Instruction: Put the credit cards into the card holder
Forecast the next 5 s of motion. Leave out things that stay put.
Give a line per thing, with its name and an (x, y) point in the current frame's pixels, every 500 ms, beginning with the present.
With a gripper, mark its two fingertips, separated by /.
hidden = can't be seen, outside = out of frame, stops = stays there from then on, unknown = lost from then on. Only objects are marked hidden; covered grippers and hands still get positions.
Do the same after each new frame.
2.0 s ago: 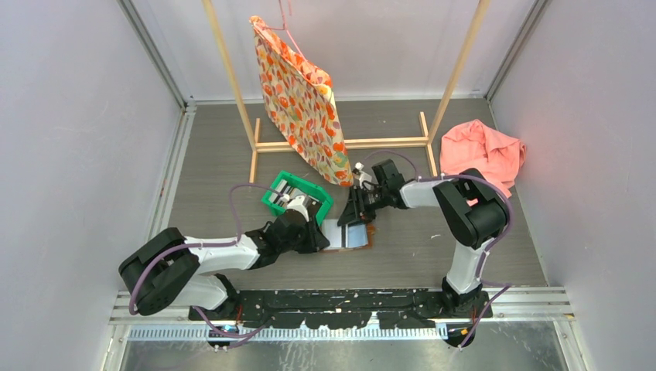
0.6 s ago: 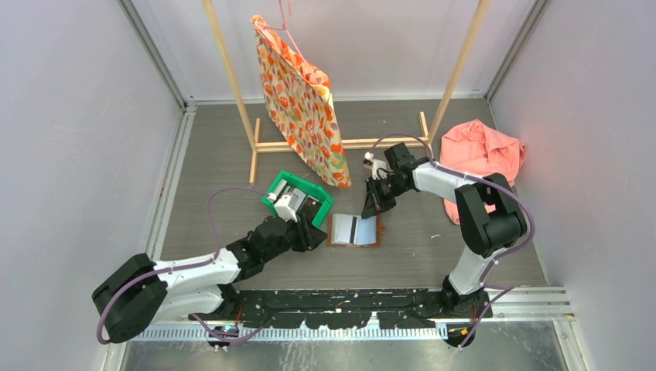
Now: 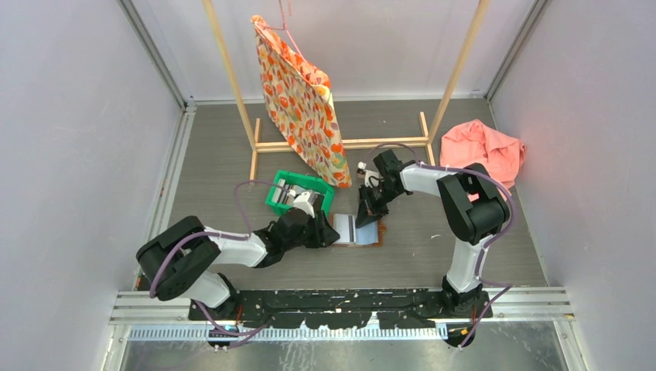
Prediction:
brown leather card holder: (356, 230) (357, 225) (357, 223) (357, 224) (357, 224) (357, 225) (360, 225) (352, 224) (342, 228) stops
robot's left gripper: (329, 235)/(339, 235) (334, 236)/(343, 236) (317, 223)/(333, 226) (294, 232)/(314, 237) (295, 236)/(315, 240) (301, 242)/(321, 243) (317, 243)/(339, 240) (329, 238)/(348, 235) (324, 224)/(340, 224) (327, 223)/(339, 223) (338, 219)/(346, 219)
robot's right gripper: (356, 226)/(356, 226) (355, 222)/(356, 222) (381, 230)/(382, 206) (382, 222)/(376, 205) (379, 220)/(376, 211) (380, 216)/(380, 216) (379, 219)/(379, 219) (366, 210)/(366, 210) (348, 219)/(348, 218) (348, 223)/(348, 223) (349, 225)/(349, 224)

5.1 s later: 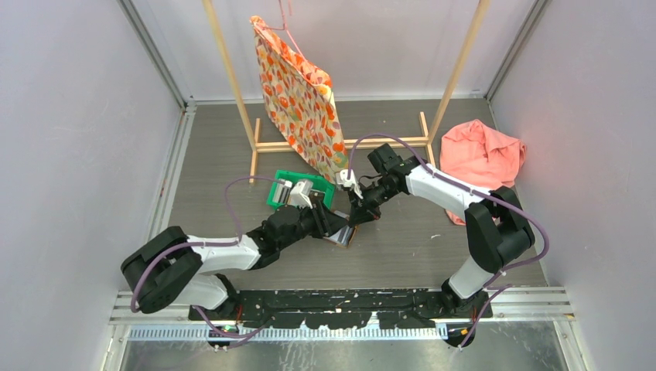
brown leather card holder: (340, 230) (341, 230) (337, 229) (333, 229) (331, 236) (328, 240) (322, 244) (327, 244) (337, 238) (348, 230) (351, 224)
robot's left gripper: (339, 219)/(347, 219) (350, 219)/(350, 219) (335, 220)/(335, 220) (314, 228)/(314, 228) (303, 239)/(304, 239) (299, 243)/(300, 243) (297, 245)/(298, 245) (298, 244)/(299, 244) (307, 241)/(308, 241) (311, 241)/(323, 237) (327, 242)/(343, 239)
robot's right gripper: (349, 225)/(349, 224) (352, 224)/(351, 223) (360, 220)/(359, 206) (351, 218)/(358, 214) (341, 218)/(353, 219) (330, 225)/(341, 226) (329, 233)/(333, 234) (335, 231)/(336, 231) (350, 229)/(350, 229) (361, 217)/(361, 217) (364, 209)/(364, 209)

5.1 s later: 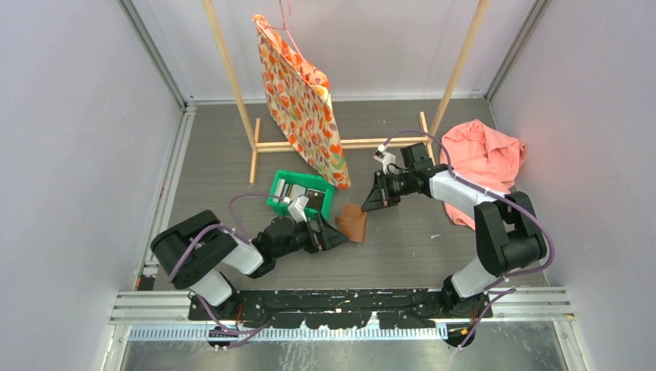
brown leather card holder: (352, 222) (352, 219) (352, 212) (353, 209) (353, 205) (353, 197) (353, 197) (359, 202) (359, 204) (359, 206) (360, 216)
robot's left gripper: (332, 239)/(348, 237) (341, 234)/(354, 232) (347, 230)/(358, 230) (347, 226)/(356, 228) (347, 220)/(353, 224) (349, 214)/(354, 218) (351, 209)/(354, 212) (348, 209)/(351, 210) (348, 210)/(351, 209) (353, 210)/(356, 209) (356, 215)/(357, 215)
robot's right gripper: (364, 209)/(364, 209) (364, 206)/(364, 206) (364, 199)/(365, 199) (365, 193)/(365, 193) (366, 189)/(366, 189) (367, 183)/(367, 183) (367, 179)/(368, 179) (373, 188)/(373, 188) (372, 189)/(373, 189) (372, 190)/(372, 190) (369, 195)/(378, 189)

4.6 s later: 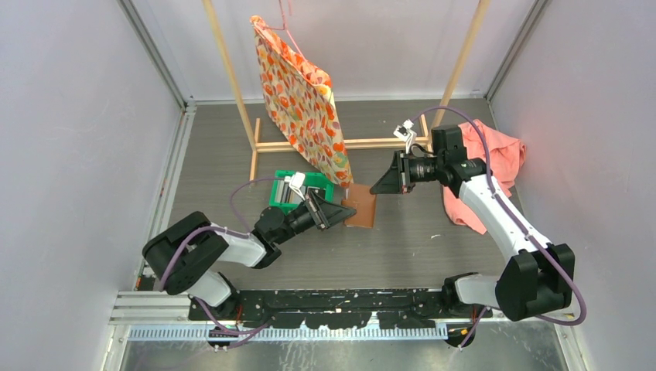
brown leather card holder: (359, 206) (361, 218) (357, 227) (355, 234) hidden (346, 244) (350, 243) (363, 245) (376, 247) (389, 244) (389, 244)
robot's left gripper: (354, 211)/(355, 210) (355, 221)/(356, 221) (344, 236)/(348, 237) (338, 238)/(343, 243) (341, 245)/(360, 260) (328, 238)/(342, 243) (324, 244)/(335, 247) (328, 248)/(339, 248) (359, 255)/(363, 254) (363, 248)/(372, 249) (325, 229)/(351, 240)
robot's right gripper: (372, 190)/(372, 190) (373, 194)/(384, 186) (384, 193)/(398, 186) (389, 189)/(404, 184) (394, 186)/(410, 183) (385, 228)/(388, 207) (380, 249)/(369, 232) (377, 244)/(377, 244) (390, 214)/(391, 210) (406, 225)/(412, 218) (400, 232)/(406, 228)

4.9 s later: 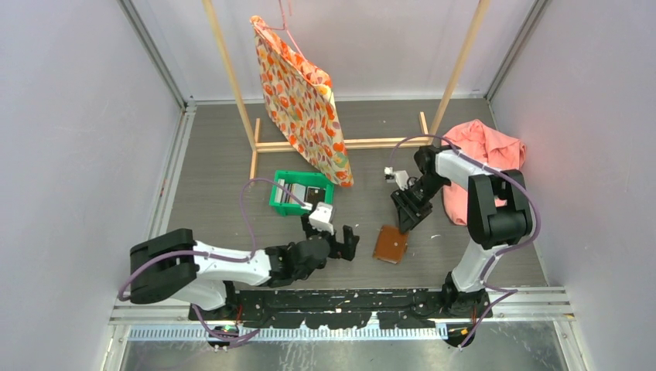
brown leather card holder: (391, 244) (383, 246) (374, 241) (373, 241) (373, 241) (374, 241) (377, 237) stops
robot's left gripper: (330, 226)/(358, 235) (335, 240)/(355, 255) (340, 248)/(358, 259) (357, 246)/(376, 246) (356, 247)/(369, 245) (360, 246)/(370, 244) (365, 246)/(372, 244) (360, 242)/(370, 244) (373, 231)/(376, 233) stops
robot's right gripper: (401, 233)/(409, 228) (389, 230)/(390, 230) (377, 216)/(380, 204) (387, 226)/(401, 213) (386, 236)/(392, 231) (386, 238)/(389, 236) (389, 229)/(389, 228) stops

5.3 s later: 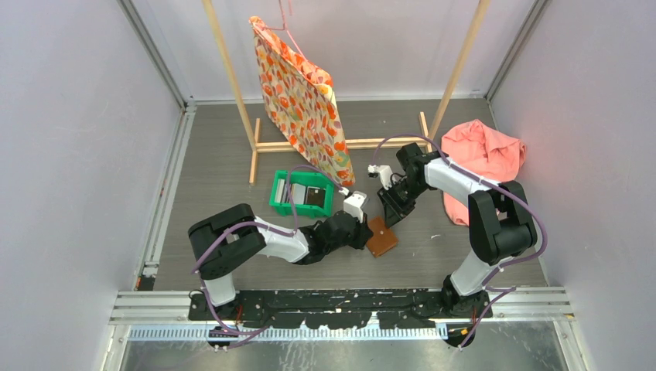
robot's left gripper: (371, 232)/(373, 233) (371, 232)/(373, 233) (371, 232)/(373, 233) (372, 232)/(373, 232) (372, 232)/(373, 232) (373, 233)/(375, 234) (354, 241)/(373, 246) (363, 240)/(382, 241) (358, 239)/(377, 240) (332, 240)/(353, 245) (352, 246)/(366, 250)
robot's right gripper: (387, 226)/(389, 224) (388, 226)/(389, 224) (388, 226)/(390, 225) (389, 226)/(389, 225) (387, 226)/(388, 226) (385, 231)/(386, 231) (383, 231)/(383, 231) (382, 231)/(382, 231) (385, 227)/(387, 226) (391, 236)/(397, 230) (393, 238)/(397, 235)

